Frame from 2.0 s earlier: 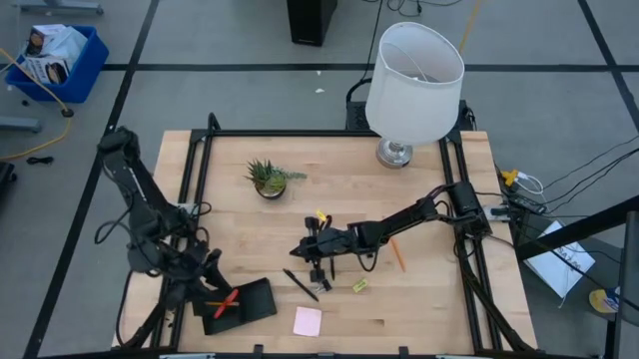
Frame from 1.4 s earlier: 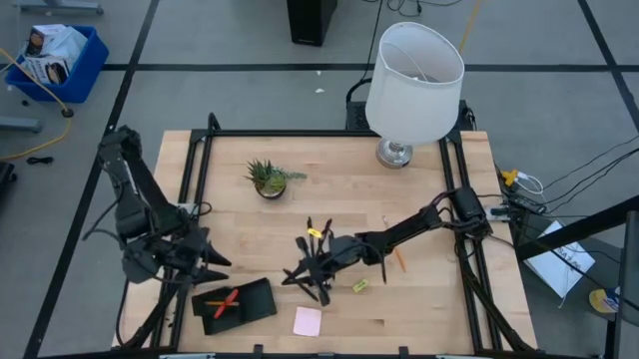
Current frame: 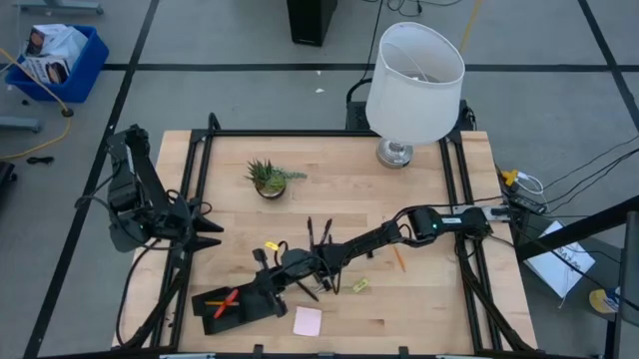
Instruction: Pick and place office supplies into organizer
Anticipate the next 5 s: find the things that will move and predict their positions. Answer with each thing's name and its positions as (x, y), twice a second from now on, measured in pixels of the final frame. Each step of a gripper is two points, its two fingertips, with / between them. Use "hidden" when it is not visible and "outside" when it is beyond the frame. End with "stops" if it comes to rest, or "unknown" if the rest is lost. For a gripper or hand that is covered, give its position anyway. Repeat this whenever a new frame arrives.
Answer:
red-handled scissors: (227, 301) (225, 301) (225, 301) (216, 302) (207, 304) (202, 305) stops
robot's left gripper: (225, 231)/(223, 243) (225, 231)/(223, 243) (227, 238)/(225, 250) (228, 239)/(226, 252) (237, 233)/(238, 246) (241, 235)/(241, 248) (235, 228)/(231, 242) (231, 232)/(224, 246) (238, 236)/(231, 248) (242, 237)/(235, 248) (240, 243)/(232, 255)
robot's right gripper: (239, 294)/(239, 294) (235, 300)/(235, 300) (235, 290)/(235, 290) (240, 300)/(240, 300) (275, 271)/(275, 270) (347, 237)/(352, 229) (363, 230)/(366, 225) (368, 224)/(371, 220) (389, 214)/(393, 212) (381, 222)/(385, 220) (381, 223)/(388, 218)

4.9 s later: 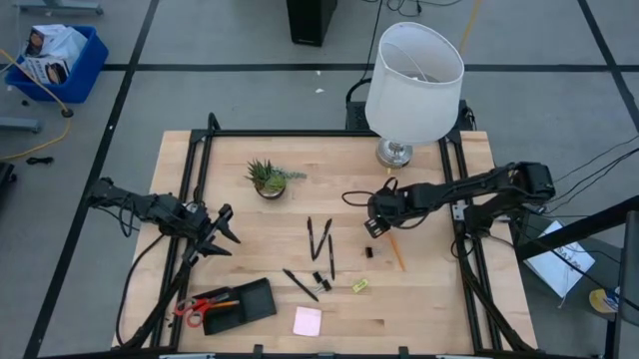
orange pencil: (394, 245) (394, 245) (394, 245) (397, 241) (388, 236) (363, 235) (357, 235) (357, 235) (357, 235) (357, 235) hidden
robot's right gripper: (379, 222)/(387, 218) (380, 221)/(387, 216) (381, 223)/(386, 219) (382, 221)/(383, 221) (373, 220)/(374, 220) (346, 211)/(346, 211) (338, 218)/(338, 218) (332, 229)/(335, 221) (332, 222)/(336, 214) (337, 225)/(340, 218) (339, 225)/(341, 220)

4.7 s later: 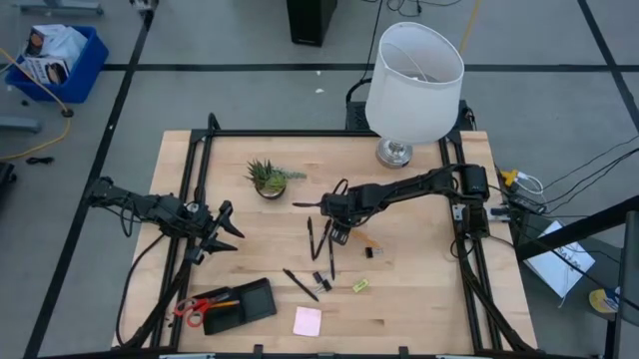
orange pencil: (357, 235) hidden hidden hidden (305, 227) (292, 253) (282, 256) (273, 242) (263, 228) stops
robot's left gripper: (245, 238)/(238, 249) (245, 238)/(238, 249) (245, 238)/(238, 250) (245, 238)/(238, 250) (245, 238)/(238, 250) (246, 234)/(240, 246) (247, 229)/(242, 241) (246, 228)/(241, 239) (249, 219)/(245, 232) (255, 218)/(252, 231) (262, 218)/(260, 231)
robot's right gripper: (337, 225)/(340, 218) (341, 226)/(342, 223) (340, 223)/(340, 222) (333, 213)/(334, 212) (303, 221)/(303, 220) (282, 257)/(282, 256) (278, 273)/(278, 272) (258, 269)/(257, 268) (253, 222)/(253, 221) stops

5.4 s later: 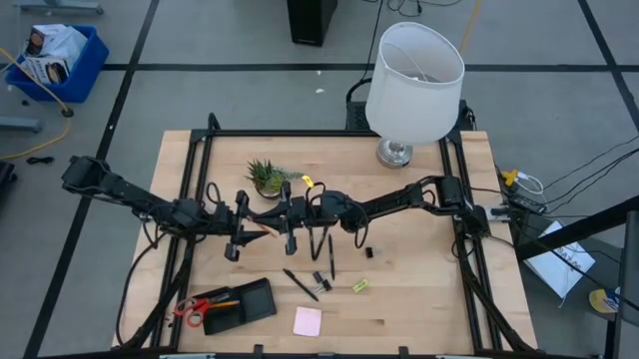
orange pencil: (262, 225) (246, 243) (236, 254) stops
robot's left gripper: (271, 220)/(269, 232) (269, 229)/(269, 229) (268, 232)/(267, 233) (267, 231)/(266, 233) (267, 230)/(266, 234) (268, 230)/(266, 235) (268, 231)/(267, 236) (265, 238)/(263, 242) (266, 226)/(265, 230) (265, 225)/(264, 229) (267, 231)/(266, 235)
robot's right gripper: (253, 217)/(253, 217) (253, 225)/(253, 225) (253, 229)/(253, 228) (263, 241)/(263, 241) (292, 278)/(290, 271) (307, 271)/(307, 255) (313, 275)/(311, 259) (310, 257)/(310, 239) (308, 238)/(308, 221) (307, 239)/(306, 223) (344, 245)/(343, 229)

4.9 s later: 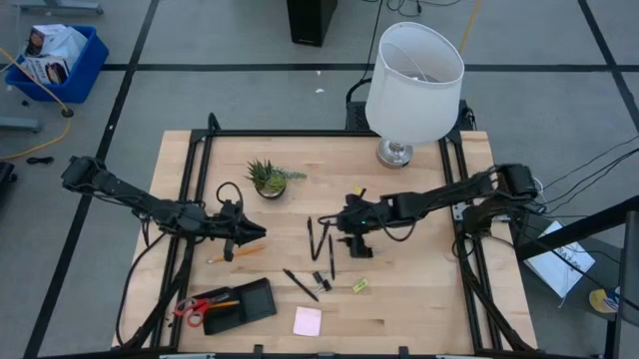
black binder clip: (369, 252) (369, 252) (369, 252) (369, 253) (368, 254) (355, 250) (340, 245) (325, 239) (306, 228) (298, 222) (298, 220)
robot's left gripper: (267, 231)/(266, 235) (267, 230)/(266, 234) (267, 229)/(266, 233) (267, 229)/(266, 233) (266, 232)/(265, 235) (266, 232)/(266, 235) (270, 227)/(269, 231) (279, 226)/(279, 238) (296, 233)/(296, 247) (293, 222)/(296, 235) (298, 220)/(304, 234)
robot's right gripper: (336, 241)/(335, 225) (360, 254)/(358, 240) (365, 259)/(364, 245) (365, 254)/(364, 241) (364, 257)/(364, 248) (347, 269)/(346, 259) (338, 250)/(338, 239) (325, 244)/(325, 234) (293, 229)/(297, 220) (293, 224)/(297, 215) (293, 222)/(297, 213)

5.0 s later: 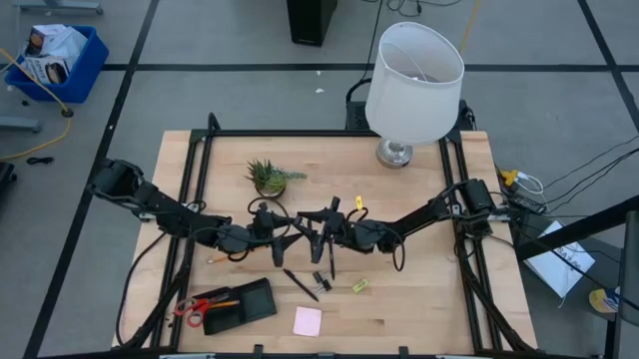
black binder clip: (298, 220) (298, 220) (298, 220) (299, 221) (307, 239) (287, 285) hidden hidden hidden hidden hidden
robot's left gripper: (298, 220)/(304, 234) (300, 217)/(306, 229) (303, 217)/(308, 229) (305, 222)/(306, 224) (307, 243)/(307, 243) (291, 290)/(291, 291) (241, 334)/(241, 335) (227, 335)/(226, 335) (227, 330)/(227, 330) (229, 322)/(229, 322) (223, 337)/(223, 338)
robot's right gripper: (293, 222)/(297, 213) (294, 221)/(297, 212) (293, 222)/(297, 213) (293, 224)/(297, 214) (292, 233)/(296, 218) (312, 255)/(314, 239) (326, 245)/(328, 232) stops

